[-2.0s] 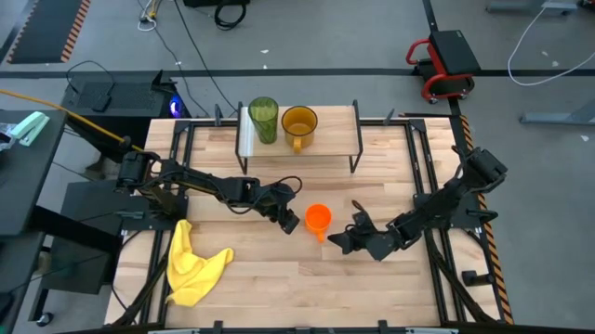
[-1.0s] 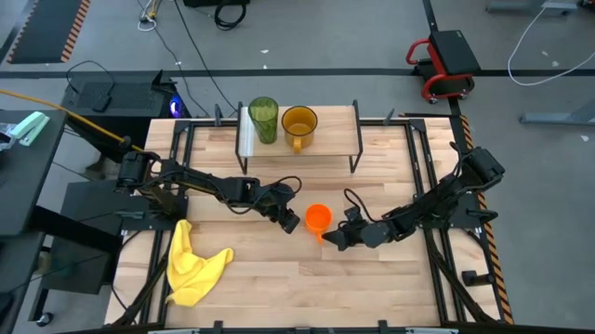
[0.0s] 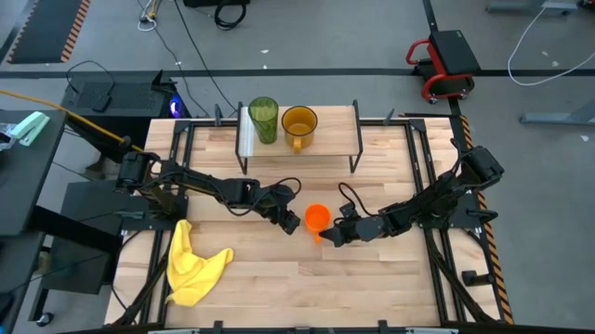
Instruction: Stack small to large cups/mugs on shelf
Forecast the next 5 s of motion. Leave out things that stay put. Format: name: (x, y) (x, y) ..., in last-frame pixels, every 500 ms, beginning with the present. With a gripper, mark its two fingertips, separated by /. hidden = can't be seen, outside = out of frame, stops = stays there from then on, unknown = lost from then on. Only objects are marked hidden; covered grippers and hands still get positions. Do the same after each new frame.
robot's left gripper: (297, 223)/(299, 225) (299, 222)/(301, 224) (298, 231)/(300, 233) (297, 237)/(299, 239) (297, 242)/(299, 243) (302, 241)/(304, 242) (303, 238)/(305, 240) (303, 241)/(306, 243) (304, 236)/(307, 237) (302, 234)/(304, 235) (307, 234)/(309, 235)
robot's right gripper: (319, 234)/(320, 233) (314, 242)/(316, 242) (327, 245)/(329, 244) (317, 251)/(320, 249) (314, 254)/(316, 251) (312, 249)/(315, 245) (311, 247)/(315, 243) (309, 239)/(312, 235) stops

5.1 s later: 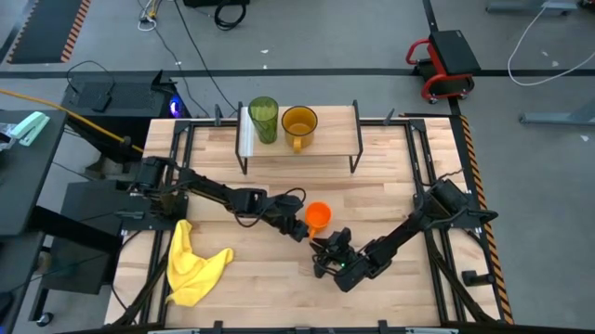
small orange cup: (317, 218) (317, 219) (317, 218) (318, 215) (319, 213) (320, 210) (319, 209) (319, 208) (319, 208) (319, 208) (322, 201)
robot's left gripper: (307, 235)/(309, 236) (307, 236)/(308, 238) (306, 238)/(308, 239) (306, 236)/(307, 238) (306, 236)/(307, 238) (305, 230)/(307, 231) (302, 228)/(303, 228) (305, 226)/(306, 227) (307, 223)/(308, 224) (306, 233)/(307, 235) (308, 228)/(310, 232)
robot's right gripper: (310, 243)/(313, 239) (312, 245)/(315, 242) (312, 241)/(314, 239) (311, 242)/(315, 238) (309, 235)/(313, 232) (309, 235)/(313, 232) (316, 234)/(319, 232) (330, 224)/(331, 224) (331, 217)/(331, 217) (337, 226)/(338, 226) (342, 234)/(343, 233)

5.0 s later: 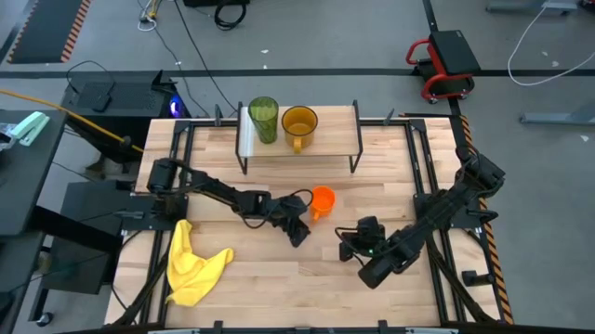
robot's left gripper: (308, 228)/(310, 232) (309, 228)/(310, 232) (309, 223)/(311, 227) (309, 223)/(311, 229) (309, 215)/(311, 221) (315, 215)/(317, 221) (314, 214)/(316, 221) (316, 217)/(317, 223) stops
robot's right gripper: (342, 234)/(343, 233) (343, 223)/(344, 223) (342, 219)/(345, 218) (342, 200)/(345, 200) (337, 199)/(340, 199) stops

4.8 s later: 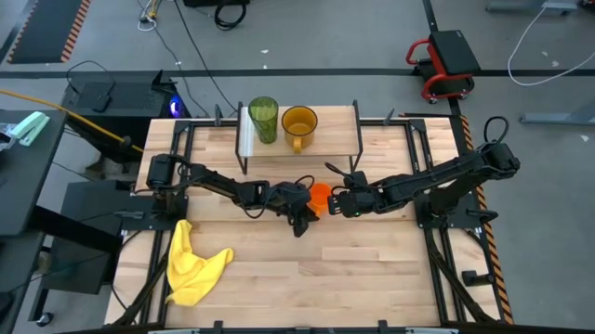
small orange cup: (320, 199) (325, 197) (330, 195) (336, 192) (339, 158) (342, 143) (344, 140) (343, 134) stops
robot's left gripper: (318, 218)/(318, 219) (319, 219)/(319, 219) (322, 220)/(322, 220) (334, 214)/(334, 214) (347, 181)/(348, 182) (342, 156)/(343, 156) (346, 163)/(346, 163) (346, 155)/(346, 155) stops
robot's right gripper: (336, 198)/(339, 198) (336, 198)/(339, 198) (338, 200)/(340, 199) (350, 195)/(350, 195) (365, 197)/(365, 197) (371, 196)/(372, 195) stops

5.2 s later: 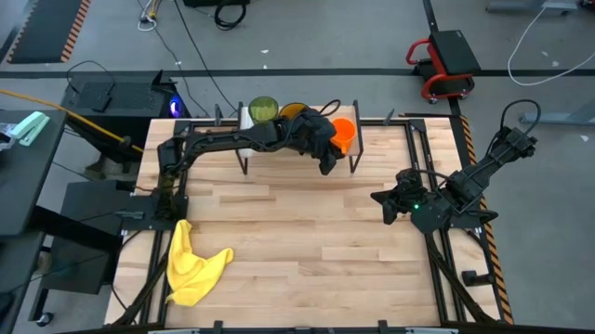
robot's left gripper: (341, 152)/(343, 157) (343, 155)/(345, 159) (341, 151)/(343, 155) (328, 159)/(330, 163) (298, 164)/(300, 167) (286, 166)/(286, 167) (292, 164)/(292, 164) (292, 163)/(292, 164) (291, 161)/(291, 161) (281, 149)/(282, 150) (265, 140)/(265, 141)
robot's right gripper: (372, 195)/(372, 195) (372, 195)/(372, 194) (372, 195)/(372, 194) (370, 185)/(371, 185) (360, 158)/(360, 158) (348, 151)/(348, 151) (352, 140)/(352, 140) (346, 140)/(346, 140) (347, 133)/(347, 133) (352, 132)/(352, 132) (350, 147)/(350, 147)

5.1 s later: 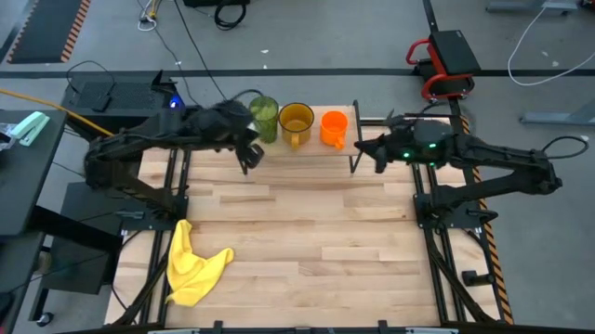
robot's left gripper: (260, 136)/(260, 136) (235, 124)/(236, 125) (223, 117)/(224, 118) (201, 118)/(202, 119) (213, 141)/(213, 141) (208, 149)/(208, 150) (213, 158)/(213, 159) (213, 161)/(213, 162) (214, 164)/(214, 164) (227, 180)/(226, 181) (232, 187)/(232, 188)
robot's right gripper: (354, 145)/(354, 145) (375, 147)/(375, 147) (378, 154)/(378, 154) (411, 139)/(410, 138) (405, 160)/(403, 159) (409, 163)/(407, 162) (408, 171)/(407, 170) (409, 173)/(408, 172) (408, 174)/(406, 173) (389, 193)/(388, 191) (367, 201)/(367, 199)

